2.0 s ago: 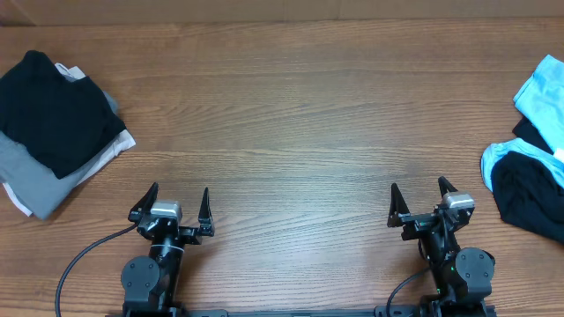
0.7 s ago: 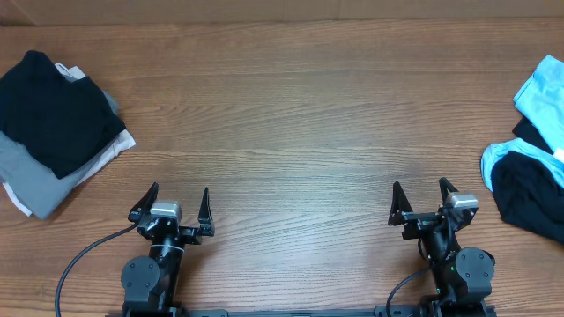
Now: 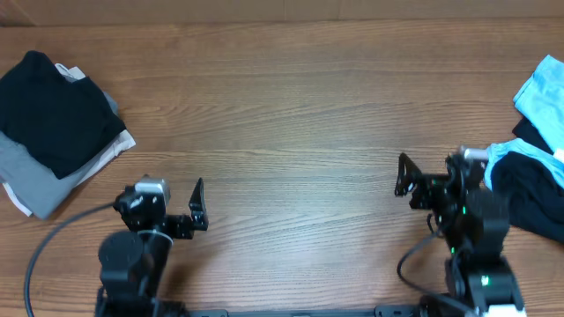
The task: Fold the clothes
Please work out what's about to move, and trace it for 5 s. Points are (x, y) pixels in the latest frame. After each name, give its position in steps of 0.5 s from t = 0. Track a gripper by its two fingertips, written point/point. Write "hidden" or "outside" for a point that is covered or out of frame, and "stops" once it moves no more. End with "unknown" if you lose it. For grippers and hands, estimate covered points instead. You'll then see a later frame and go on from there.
robot's left gripper: (150, 177)/(200, 180) (152, 164)/(201, 164) stops
robot's right gripper: (400, 154)/(444, 156) (423, 121)/(465, 135) (500, 152)/(521, 174) (500, 164)/(516, 183) (505, 156)/(520, 176) (503, 162)/(513, 177) (510, 165)/(512, 168) (518, 148)/(523, 155) (496, 169)/(505, 182) (499, 177)/(499, 178) (527, 150)/(527, 150)

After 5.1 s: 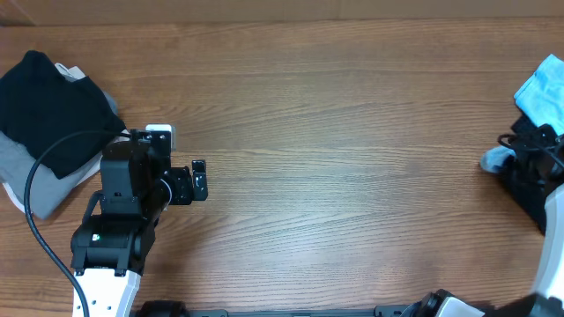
light blue t-shirt: (544, 119) (533, 141) (488, 159) (480, 159) (482, 158) (483, 158) (491, 149) (499, 140) (555, 57) (548, 128) (507, 130)
black garment with white tag: (538, 176) (516, 139) (423, 162) (397, 169) (397, 169) (397, 169) (406, 168) (415, 166) (527, 114) (486, 143) (457, 163)
robot's right gripper: (529, 143)/(529, 143) outside (452, 107)/(473, 109) (480, 123)/(512, 138) (478, 156)/(506, 172) (464, 165)/(498, 186) (465, 163)/(492, 181) (475, 181)/(475, 181) outside outside outside

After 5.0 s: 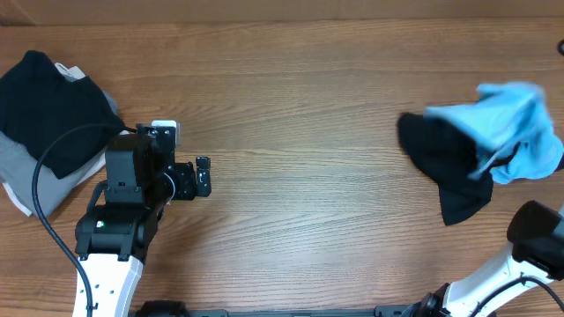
light blue t-shirt: (507, 130) (493, 141) (493, 141) (492, 141) (492, 143) (493, 143) (503, 130) (515, 95) (461, 109) (408, 123) (365, 137)
black garment with white tag: (457, 163) (457, 167) (457, 167) (457, 167) (455, 168) (453, 168) (454, 159) (457, 137) (453, 147) (449, 157) (445, 166)
robot's left gripper: (161, 161)/(208, 162) (162, 162)/(208, 163) (162, 162)/(208, 163) (162, 162)/(208, 162) (162, 162)/(208, 162) (162, 162)/(208, 162) (163, 160)/(209, 160) (168, 157)/(213, 159) (168, 157)/(213, 159) (169, 156)/(214, 158) (182, 153)/(225, 157)
robot's right gripper: outside (526, 69)/(549, 86) (457, 150)/(479, 163) (455, 157)/(479, 170) (456, 163)/(457, 163) (456, 137)/(456, 137) (473, 96)/(473, 96) outside outside (291, 37)/(291, 37) (279, 66)/(279, 66)

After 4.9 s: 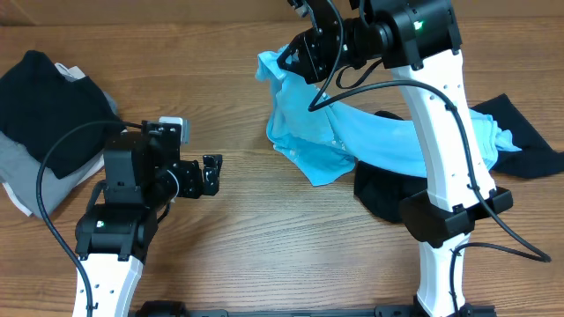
light blue t-shirt: (366, 134) (363, 147) (361, 151) (361, 151) (361, 151) (361, 151) (354, 151) (325, 153) (301, 157) (307, 149) (303, 150)
black garment with white tag: (445, 166) (445, 166) (445, 166) (445, 166) (445, 166) (445, 166) (445, 166) (421, 165) (415, 160) (464, 143) (500, 153)
robot's left gripper: (177, 155)/(221, 158) (191, 155)/(231, 157) (208, 180)/(247, 176) (229, 170)/(253, 165) (237, 173)/(267, 166) (245, 171)/(248, 169) (199, 159)/(199, 159) (135, 165)/(135, 165) (137, 169)/(137, 169) stops
robot's right gripper: (280, 64)/(281, 64) (239, 100)/(247, 94) (392, 73)/(411, 76) (431, 79)/(449, 86) (431, 80)/(449, 87) (431, 80)/(450, 87) (438, 81)/(458, 88) (447, 119)/(466, 127) (436, 155)/(454, 169) (547, 101)/(547, 101) outside

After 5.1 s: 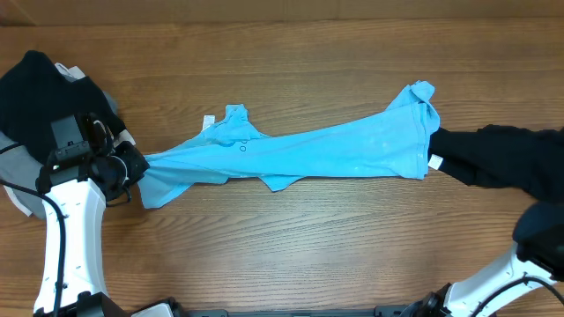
black garment with white tag: (507, 157) (502, 157) (495, 155) (499, 181) (502, 183) (503, 185) stops
robot's right gripper: outside (449, 152)/(449, 152) (466, 167)/(468, 169) (537, 190)/(540, 194) (426, 174)/(441, 184) (478, 207)/(486, 219) (439, 175)/(452, 190) (411, 166)/(432, 178) (408, 190)/(410, 190) (414, 138)/(434, 148) (414, 171)/(424, 177)

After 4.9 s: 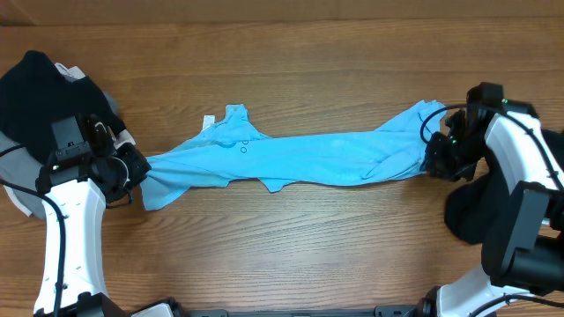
light blue t-shirt: (298, 156) (298, 156) (298, 156) (298, 156) (298, 156) (298, 156) (298, 156) (298, 156) (298, 155) (298, 152) (302, 139)
robot's left gripper: (141, 172)/(142, 170) (141, 172)/(143, 171) (141, 172)/(143, 171) (141, 173)/(143, 171) (141, 172)/(143, 171) (141, 172)/(143, 171) (141, 172)/(143, 171) (141, 173)/(143, 171) (141, 173)/(143, 171) (142, 169)/(142, 169) (97, 108)/(97, 108)
robot's right gripper: (420, 169)/(429, 174) (402, 162)/(411, 169) (406, 161)/(413, 166) (408, 166)/(409, 167) (414, 154)/(416, 155) (417, 154)/(421, 157) (413, 162)/(421, 167) (409, 161)/(418, 166) (413, 162)/(413, 162) (425, 130)/(426, 130) (547, 58)/(547, 58)

